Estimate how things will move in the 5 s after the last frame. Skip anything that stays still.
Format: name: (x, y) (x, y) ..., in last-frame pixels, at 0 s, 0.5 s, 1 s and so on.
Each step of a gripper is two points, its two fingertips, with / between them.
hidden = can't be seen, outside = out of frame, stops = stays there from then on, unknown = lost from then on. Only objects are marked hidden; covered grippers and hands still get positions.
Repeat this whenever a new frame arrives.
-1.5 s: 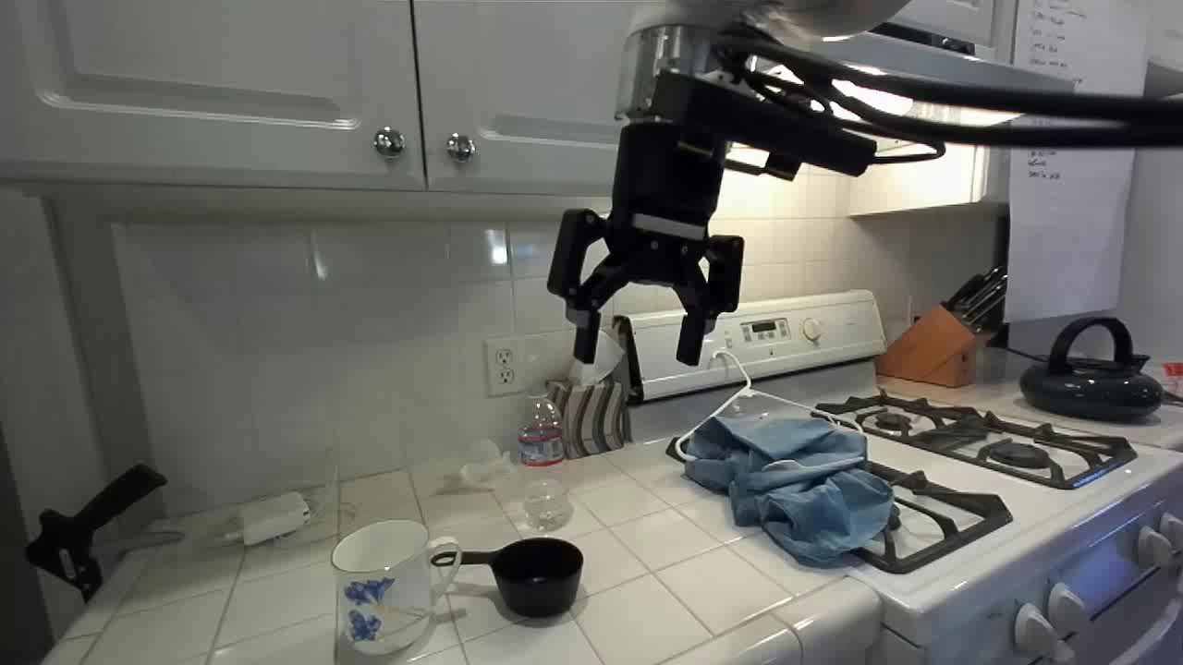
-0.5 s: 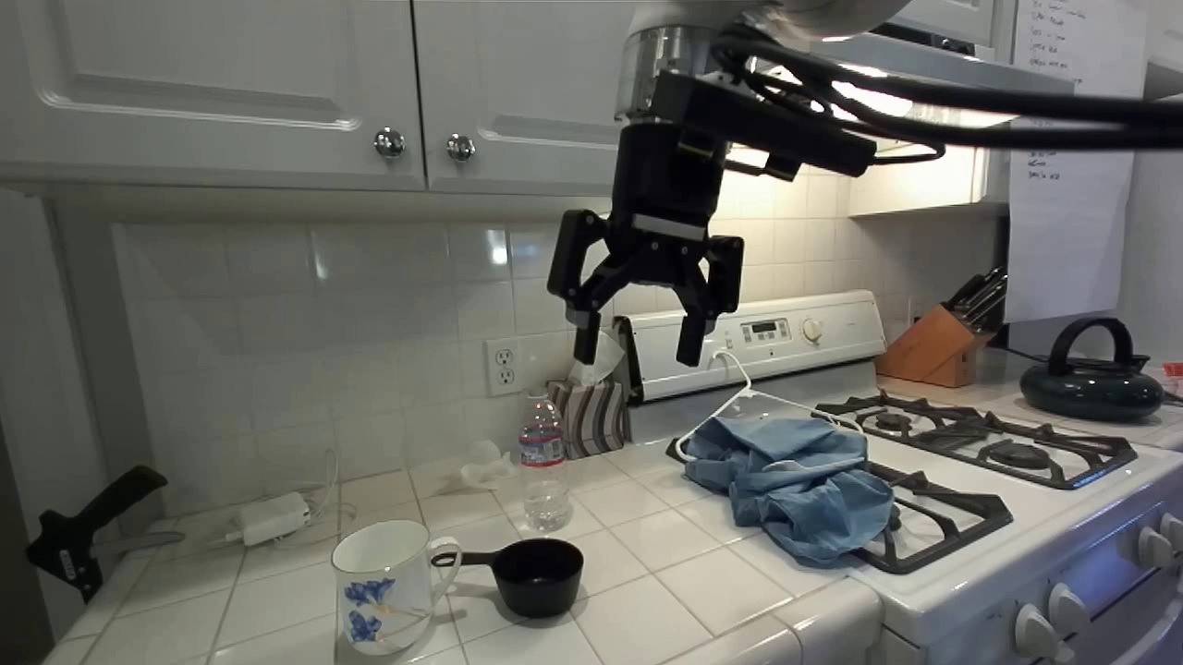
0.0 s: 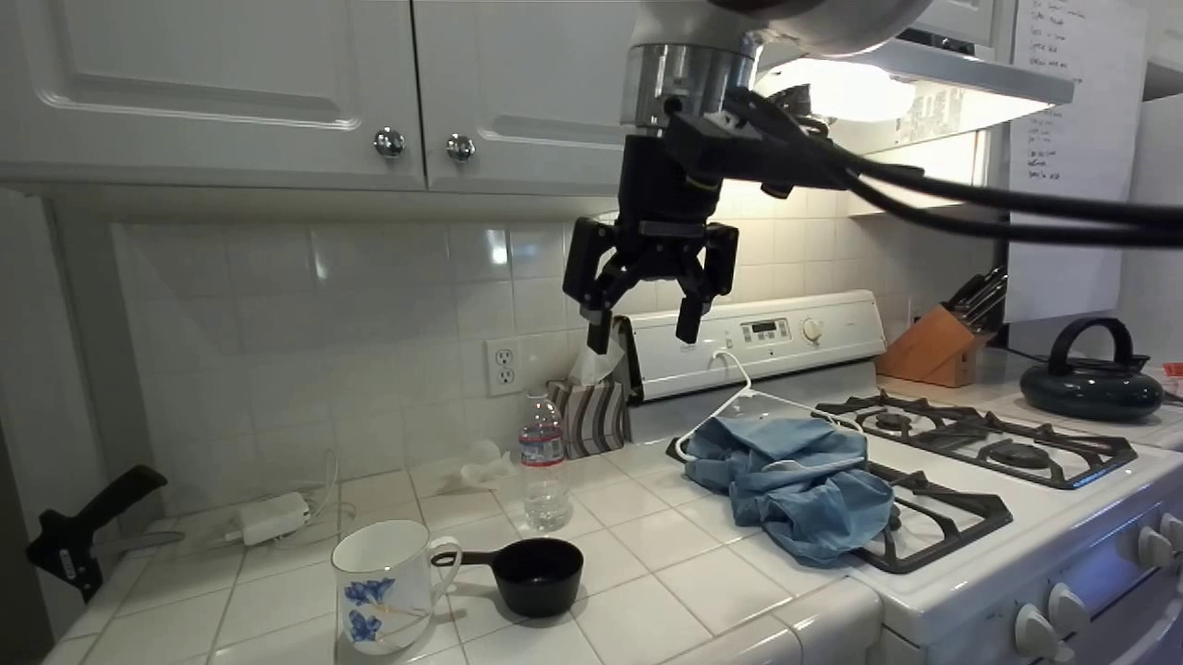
gripper: (681, 339)/(599, 348) (664, 337)/(597, 351) (650, 330)/(590, 340) (644, 336)/(584, 346) (635, 341)/(578, 352) (621, 314)/(563, 323) (610, 383)/(551, 404) (611, 406)/(552, 428) (610, 404)/(553, 429) (607, 407)/(560, 442) (544, 394)/(497, 431)

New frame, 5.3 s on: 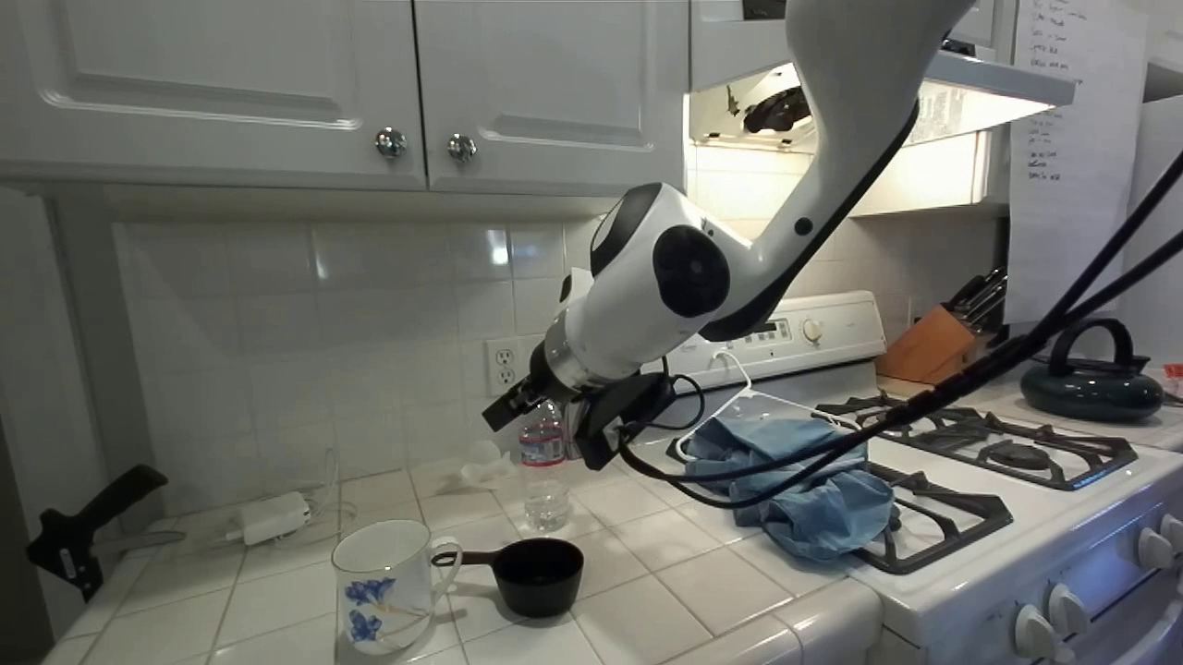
gripper: (543, 385)/(494, 420) (589, 380)/(542, 407) (586, 385)/(538, 411) (573, 374)/(527, 400) (576, 378)/(532, 404) (564, 383)/(527, 414) (569, 401)/(537, 435) (564, 415)/(535, 453) stops

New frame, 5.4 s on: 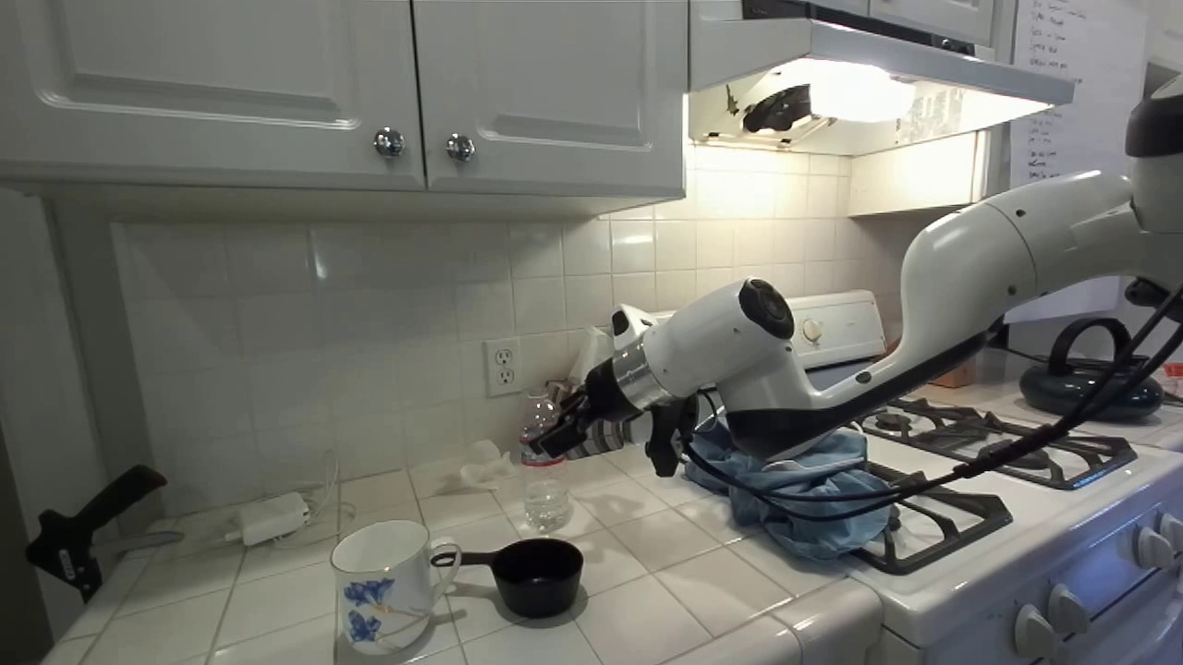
gripper: (563, 410)/(535, 448) (561, 388)/(533, 425) (561, 369)/(535, 407) (557, 376)/(534, 416) (566, 372)/(547, 412) (569, 361)/(551, 398) (555, 397)/(539, 435) (551, 393)/(535, 430) (553, 378)/(538, 412) (536, 388)/(529, 404) (544, 379)/(531, 404)

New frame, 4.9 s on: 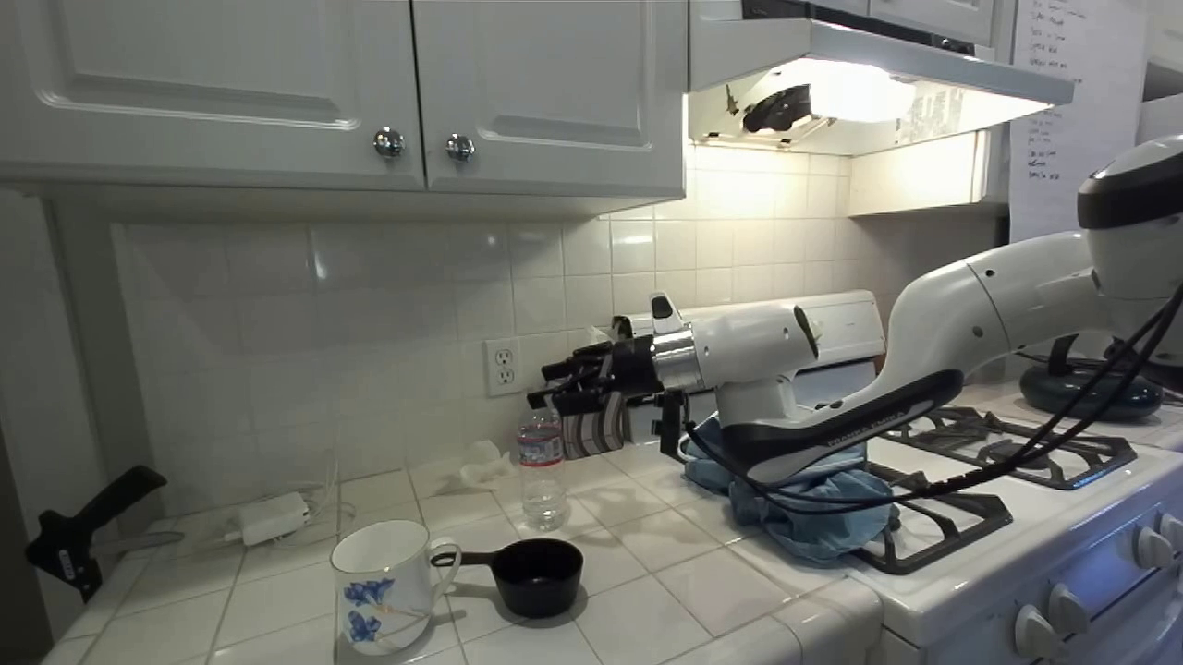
clear plastic water bottle: (542, 462) (542, 462) (542, 462) (542, 461) (542, 458) (540, 451) (547, 444) (572, 437) (602, 431) (649, 437) (693, 459)
gripper: (544, 379)/(531, 405) (543, 377)/(531, 397) (541, 393)/(526, 408) (536, 393)/(522, 407) (530, 395)/(522, 401) (522, 391)/(514, 398) (516, 387)/(509, 396) (530, 380)/(524, 391) (555, 379)/(551, 393) (596, 389)/(596, 405) (626, 420)/(629, 439)

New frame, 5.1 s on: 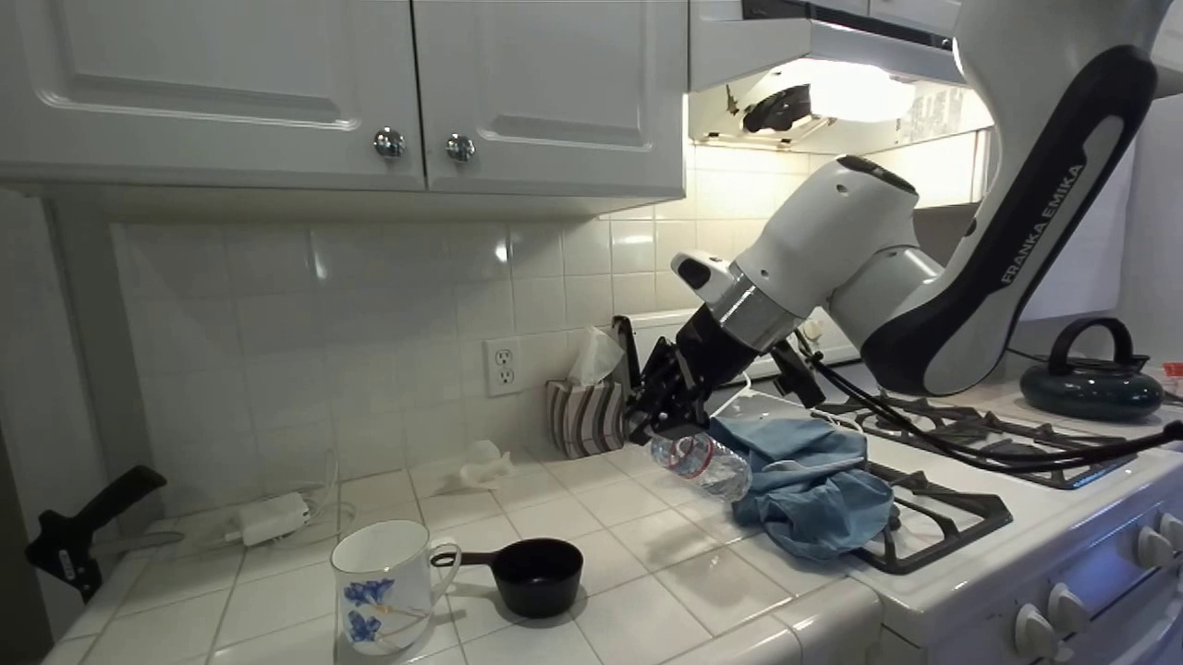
clear plastic water bottle: (699, 462) (711, 464) (706, 462) (693, 478) (672, 489) (643, 464) (622, 440) (618, 447) (620, 462) stops
gripper: (630, 423)/(634, 442) (638, 436)/(645, 455) (634, 435)/(641, 455) (623, 468)/(631, 489) (599, 488)/(609, 508) (566, 464)/(578, 482) (552, 445)/(565, 461) (546, 459)/(561, 473) (551, 479)/(568, 492) (557, 493)/(575, 504) (555, 495)/(573, 506)

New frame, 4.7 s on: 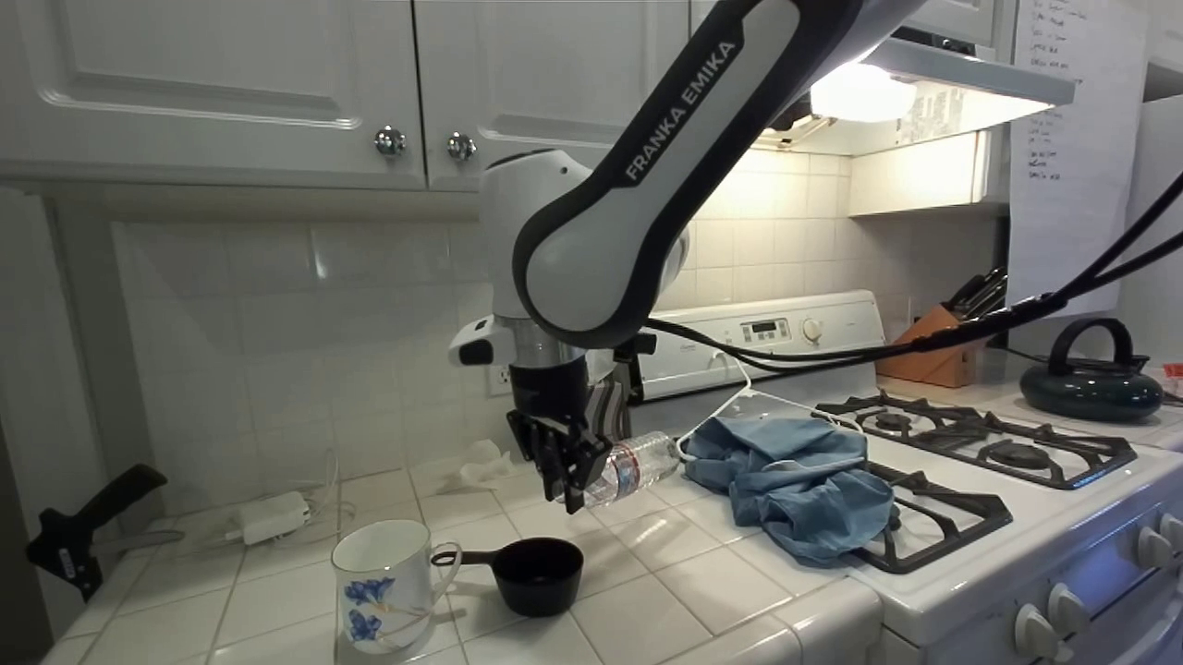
clear plastic water bottle: (623, 469) (623, 469) (620, 463) (617, 460) (615, 460) (613, 460) (612, 459) (614, 450) (615, 442) (617, 434) (613, 425)

